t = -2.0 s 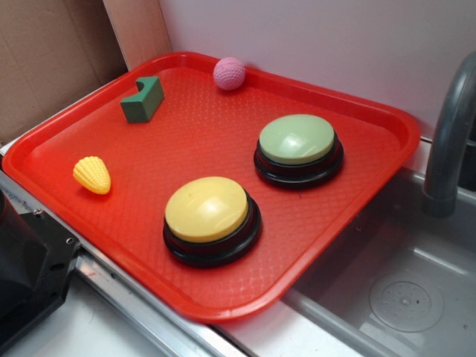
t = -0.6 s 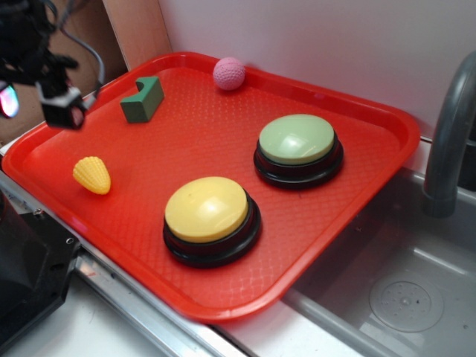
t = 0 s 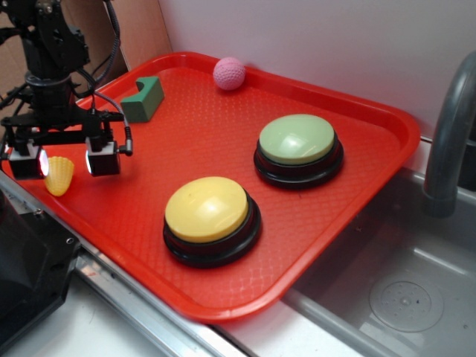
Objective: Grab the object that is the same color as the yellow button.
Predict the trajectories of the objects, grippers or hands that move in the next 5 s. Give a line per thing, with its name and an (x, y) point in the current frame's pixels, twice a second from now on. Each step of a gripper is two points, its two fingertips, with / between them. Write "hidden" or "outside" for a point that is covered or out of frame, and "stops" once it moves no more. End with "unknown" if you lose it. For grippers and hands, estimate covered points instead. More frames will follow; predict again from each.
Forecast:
yellow toy corn: (58, 175) (58, 166) (51, 158) (42, 158) (37, 158) (41, 158) (46, 164) (52, 176) (55, 173) (60, 178) (81, 193)
robot's right gripper: (32, 175)/(91, 174) (36, 177)/(92, 173) (29, 134)/(82, 131) outside/(51, 136) outside/(47, 151) outside/(47, 153) (41, 159)/(81, 163) (50, 153)/(68, 157) outside/(25, 130) outside/(49, 164) (22, 186)/(76, 183)

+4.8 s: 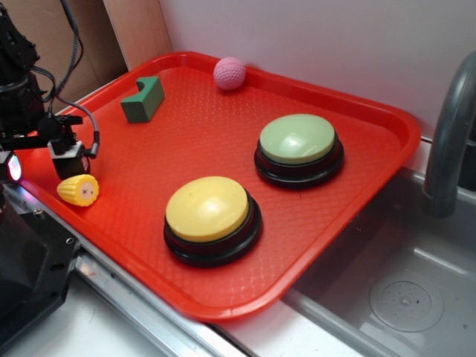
yellow toy corn: (79, 190) (83, 197) (84, 198) (85, 197) (93, 189) (107, 173) (92, 173) (78, 184) (81, 181) stops
robot's right gripper: (16, 184)/(70, 180) (21, 173)/(70, 171) (1, 144)/(31, 147) (21, 178)/(43, 189) (54, 178)/(74, 197) (69, 142)/(88, 156) (31, 125)/(53, 142) (67, 151)/(79, 172) (42, 136)/(46, 164) (41, 147)/(48, 181) (51, 151)/(53, 184)

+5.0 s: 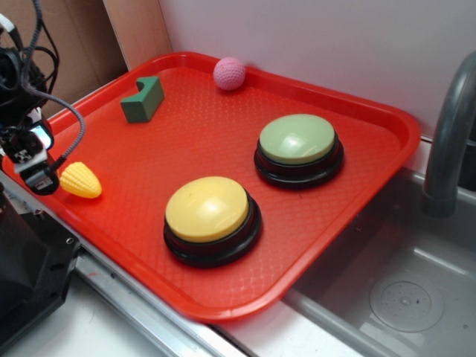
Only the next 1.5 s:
yellow toy corn: (80, 181) (80, 181) (81, 181) (89, 172)
robot's right gripper: (51, 151)/(53, 184) (66, 149)/(58, 186) (86, 151)/(64, 192) (106, 169)/(89, 199)

